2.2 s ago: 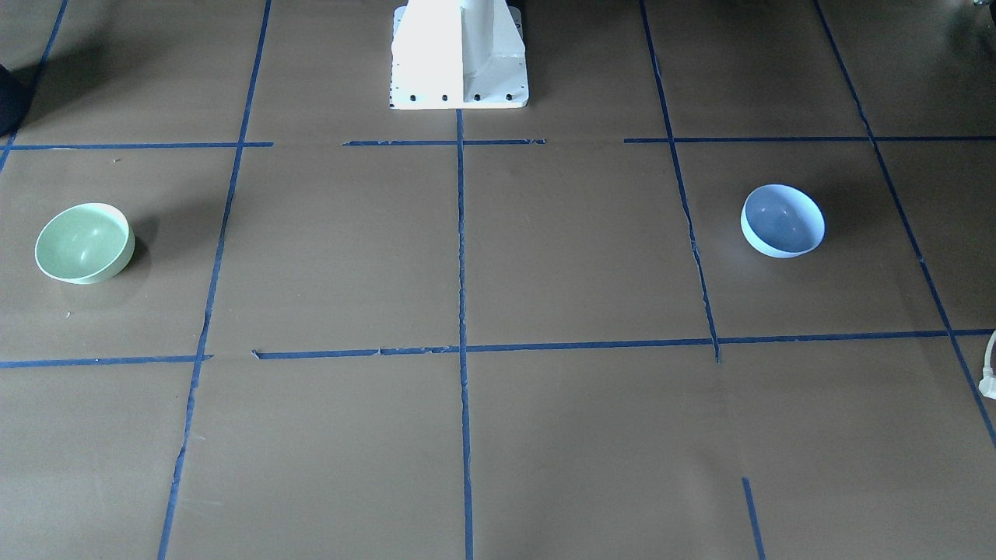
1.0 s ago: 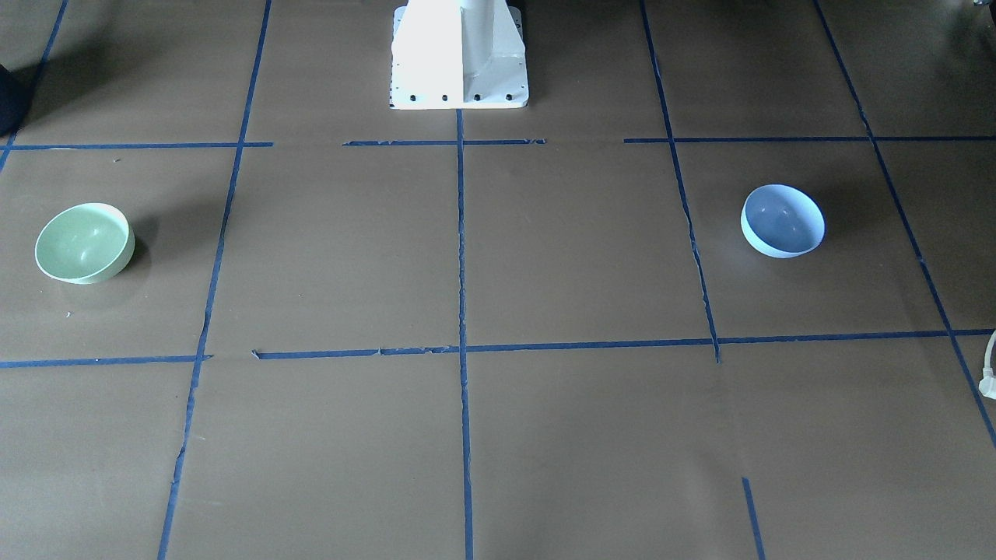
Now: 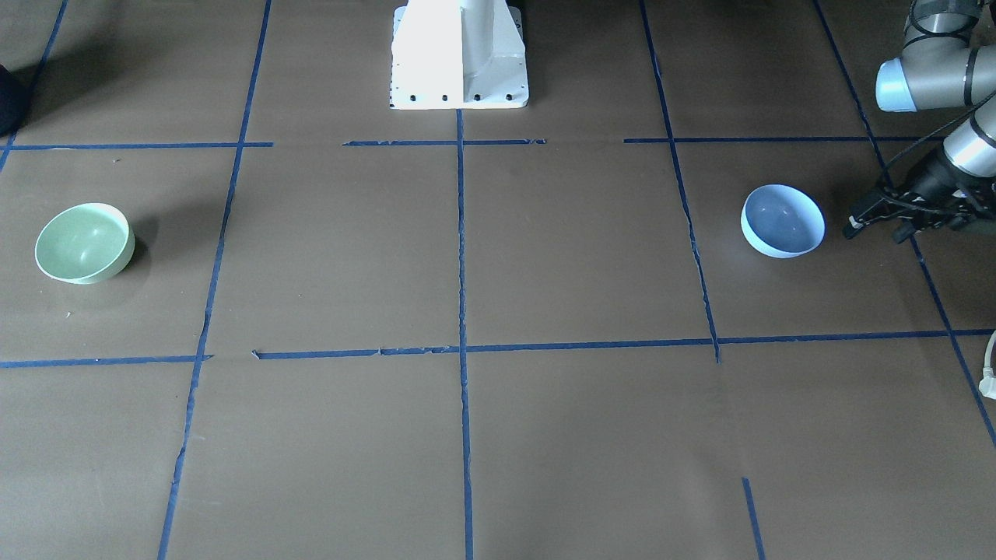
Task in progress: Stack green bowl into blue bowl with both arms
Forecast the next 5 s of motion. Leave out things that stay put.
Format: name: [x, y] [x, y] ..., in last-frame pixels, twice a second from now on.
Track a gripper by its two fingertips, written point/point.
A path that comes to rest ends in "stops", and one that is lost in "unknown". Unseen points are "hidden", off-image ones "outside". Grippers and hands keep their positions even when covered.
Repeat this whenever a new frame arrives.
blue bowl: [781, 221] [781, 221] [744, 229] [684, 241] [612, 248] [473, 219] [467, 220] stops
robot's left gripper: [896, 242]/[851, 239] [847, 237]/[806, 235] [824, 237]/[813, 237] [788, 239]/[786, 238] [645, 258]/[643, 258] [513, 227]/[510, 227] [502, 231]/[500, 231] [540, 219]/[501, 220] [742, 212]/[680, 204] outside/[962, 202] outside

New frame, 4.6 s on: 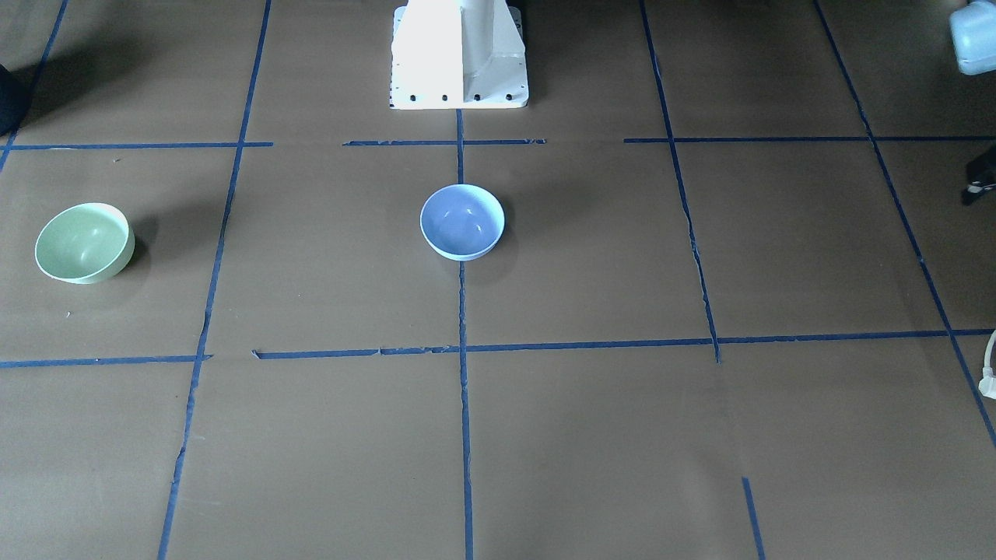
green bowl: [84, 243] [84, 243] [84, 243] [84, 243] [87, 243] [138, 238] [285, 222] [389, 211] [422, 210] [454, 209] [459, 211]
robot's left gripper: outside/[980, 198] outside outside stops
robot's right gripper: outside outside outside [30, 266]/outside [32, 273]/[9, 278] [42, 268]/[40, 268] [203, 249]/[200, 249] [395, 213]/[392, 213] [422, 214]/[419, 214] [419, 221]/[416, 221] [431, 226]/[414, 225]

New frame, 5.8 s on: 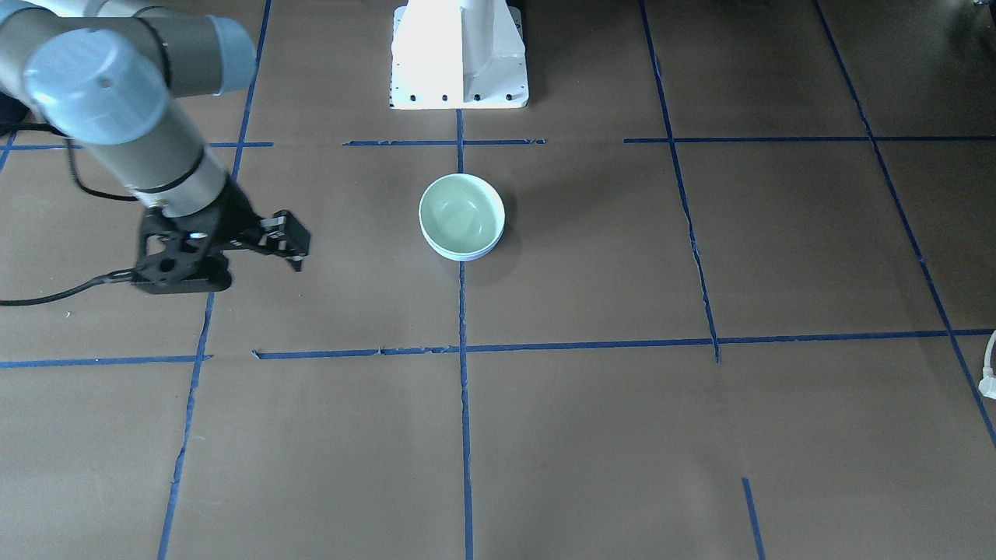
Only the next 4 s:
robot's right gripper: [276, 282]/[201, 287] outside outside outside stops

